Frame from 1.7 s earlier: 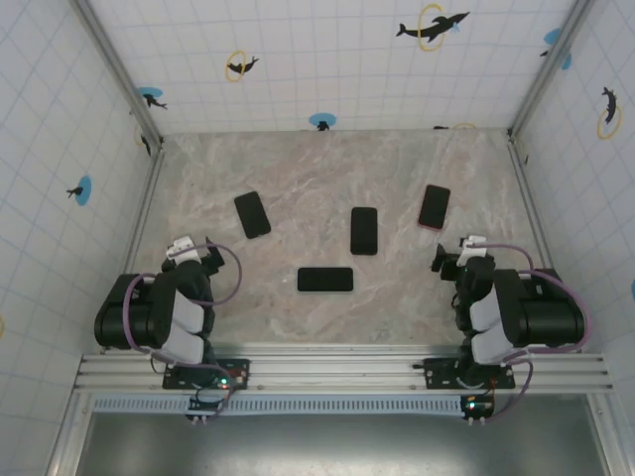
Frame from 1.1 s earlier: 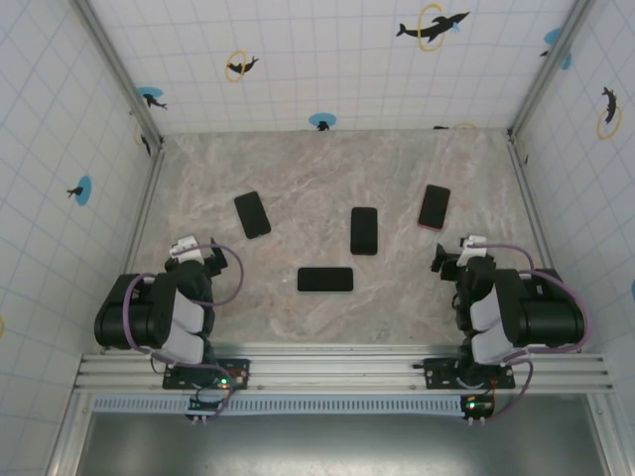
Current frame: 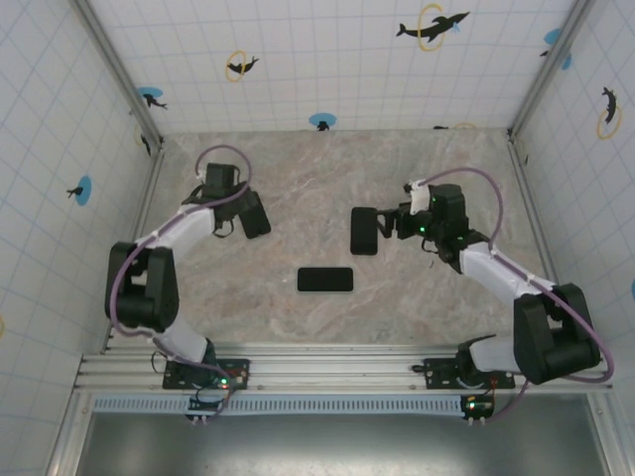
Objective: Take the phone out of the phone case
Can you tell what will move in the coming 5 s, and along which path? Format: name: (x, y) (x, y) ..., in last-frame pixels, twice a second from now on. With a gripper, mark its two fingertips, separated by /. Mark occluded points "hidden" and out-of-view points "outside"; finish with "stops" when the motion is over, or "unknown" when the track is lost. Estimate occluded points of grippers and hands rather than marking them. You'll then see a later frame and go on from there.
black smartphone: (252, 214) (252, 214) (252, 214) (252, 215) (251, 215) (252, 216) (253, 215) (258, 203) (276, 198) (282, 196) (283, 194)
black phone case: (252, 214) (252, 214) (252, 214) (252, 215) (251, 215) (252, 216) (253, 215) (258, 203) (276, 198) (282, 196) (283, 194)
robot's left gripper: (217, 210)/(247, 195) (232, 218)/(261, 207) (234, 217)/(264, 206) (232, 210)/(260, 199) (233, 211)/(261, 200) (235, 208)/(257, 199) (235, 203)/(257, 193) (240, 189)/(263, 178) (259, 180)/(284, 169) (264, 180)/(288, 168) (264, 179)/(290, 167)
robot's right gripper: (372, 214)/(399, 207) (354, 224)/(378, 216) (352, 222)/(376, 216) (351, 223)/(374, 217) (350, 225)/(373, 220) (348, 223)/(371, 219) (343, 222)/(364, 218) (322, 216)/(343, 211) (287, 213)/(302, 208) (285, 208)/(290, 208) (287, 206)/(288, 206)

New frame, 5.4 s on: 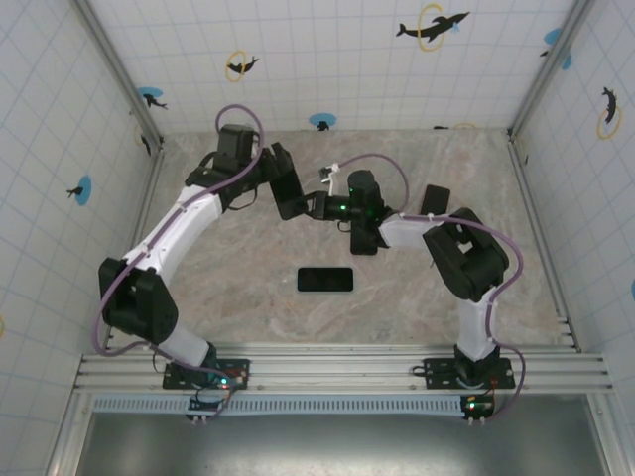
black smartphone: (286, 191) (304, 167) (304, 166) (303, 164) (302, 161) (301, 155) (300, 149) (300, 147) (301, 147) (303, 149) (305, 151)
black phone case: (286, 191) (304, 167) (304, 166) (303, 164) (302, 161) (301, 155) (300, 149) (300, 147) (301, 147) (303, 149) (305, 151)
robot's left gripper: (259, 172)/(289, 157) (265, 165)/(279, 149) (293, 154)/(297, 145) (303, 149)/(304, 148) (304, 146)/(305, 144) (296, 135)/(297, 134) stops
robot's right gripper: (291, 203)/(293, 203) (311, 182)/(312, 182) (310, 182)/(310, 183) (309, 181)/(309, 182) (310, 178)/(310, 180) (317, 184)/(317, 187) (313, 190)/(316, 191) (311, 176)/(312, 177) (312, 177)/(312, 177) (311, 179)/(312, 179) (313, 183)/(313, 183)

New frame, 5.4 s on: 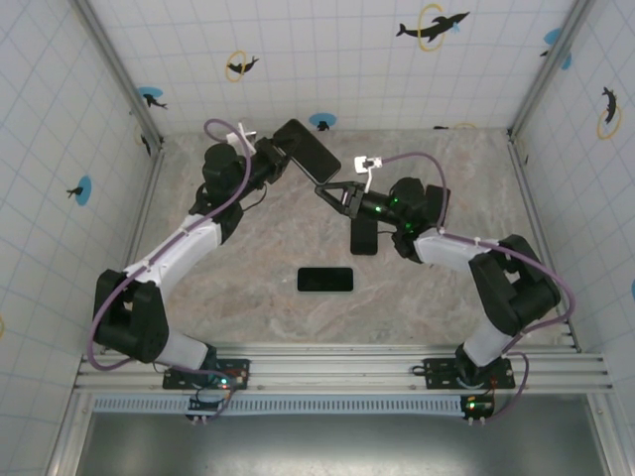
black smartphone: (307, 153) (309, 163) (310, 170) (310, 172) stops
black phone case: (307, 153) (309, 163) (310, 170) (310, 172) stops
robot's left gripper: (299, 140)/(300, 138) (305, 143)/(306, 144) (313, 158)/(314, 160) stops
robot's right gripper: (317, 188)/(320, 186) (340, 200)/(344, 192) (324, 221)/(323, 208) (326, 214)/(325, 204) (325, 209)/(324, 203) (327, 214)/(327, 209) (329, 213)/(328, 206) stops

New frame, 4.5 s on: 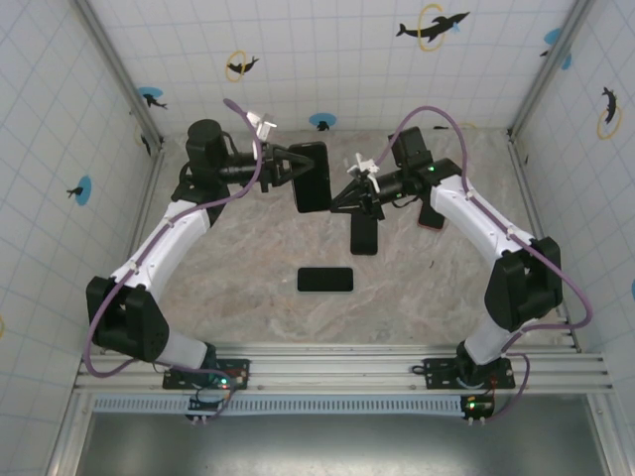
black smartphone: (311, 177) (309, 176) (311, 174) (309, 165) (310, 161) (313, 160) stops
black phone case: (311, 177) (309, 176) (311, 174) (309, 165) (310, 161) (313, 160) stops
robot's left gripper: (313, 162)/(313, 164) (313, 162)/(314, 163) (315, 160)/(315, 161) (308, 147)/(309, 147) (305, 145)/(305, 143) (308, 145)/(308, 143) stops
robot's right gripper: (331, 211)/(330, 207) (328, 209)/(327, 206) (332, 203)/(333, 198) (349, 202)/(354, 193) (349, 191)/(353, 187) (350, 183)/(353, 181) (347, 182)/(349, 182) (352, 176)/(353, 176) (347, 177)/(348, 176) (339, 177)/(339, 177) (335, 176)/(334, 178)

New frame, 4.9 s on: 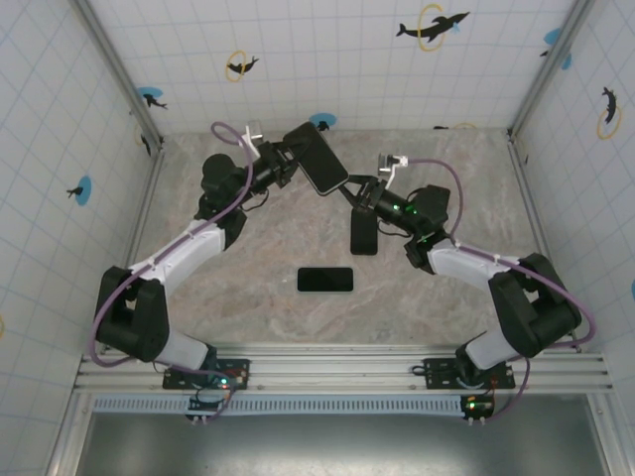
black smartphone: (316, 159) (319, 161) (325, 163) (330, 161) (336, 158) (339, 157) (341, 158) (344, 158) (343, 163) stops
black phone case: (316, 159) (319, 162) (325, 163) (330, 162) (336, 159) (339, 159) (341, 160) (344, 160) (344, 165) stops
robot's left gripper: (310, 144)/(310, 142) (313, 147)/(313, 145) (317, 155)/(317, 148) (316, 165)/(319, 150) (308, 171)/(315, 155) (338, 202)/(343, 186) (343, 192)/(343, 177) (345, 188)/(344, 175) (345, 188)/(344, 175) (346, 190)/(344, 178) (346, 195)/(345, 182)
robot's right gripper: (334, 176)/(334, 178) (334, 178)/(334, 178) (339, 180)/(338, 181) (343, 176)/(343, 177) (348, 174)/(348, 175) (349, 175)/(348, 176) (350, 176)/(350, 176) (352, 177)/(351, 178) (350, 180)/(350, 181) (351, 183)/(351, 183) (351, 185)/(351, 186)

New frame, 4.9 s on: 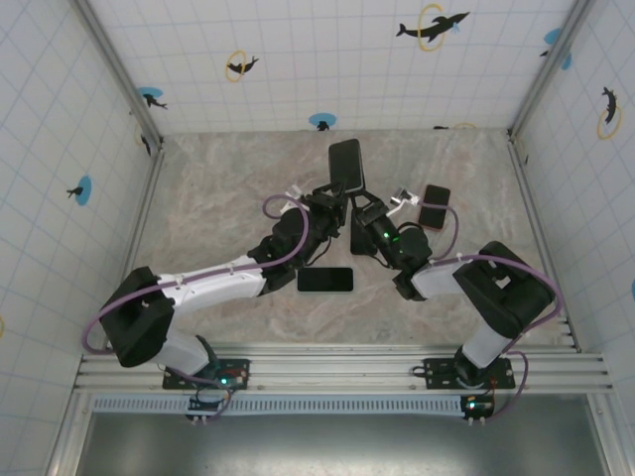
black smartphone: (346, 167) (343, 168) (345, 167) (349, 164) (353, 161) (347, 163) (340, 167) (334, 170) (336, 160) (317, 160) (278, 183)
black phone case: (347, 169) (344, 170) (346, 169) (349, 168) (353, 167) (348, 169) (342, 173) (336, 177) (344, 168) (357, 166) (350, 175)
robot's left gripper: (347, 193)/(345, 181) (345, 195)/(343, 183) (345, 192)/(343, 179) (349, 184)/(345, 173) (352, 172)/(351, 169) (352, 173)/(352, 171) (346, 181)/(345, 178) (338, 184)/(337, 182) (346, 174)/(345, 172) (329, 170)/(328, 168) (282, 188)/(282, 185)
robot's right gripper: (352, 185)/(352, 185) (350, 186)/(350, 187) (350, 186)/(351, 187) (354, 183)/(355, 184) (355, 182)/(356, 183) (357, 185)/(357, 186) (356, 187)/(356, 187) (349, 189)/(349, 190) (350, 181)/(351, 181) (367, 178)/(368, 178) (368, 185)/(369, 186)

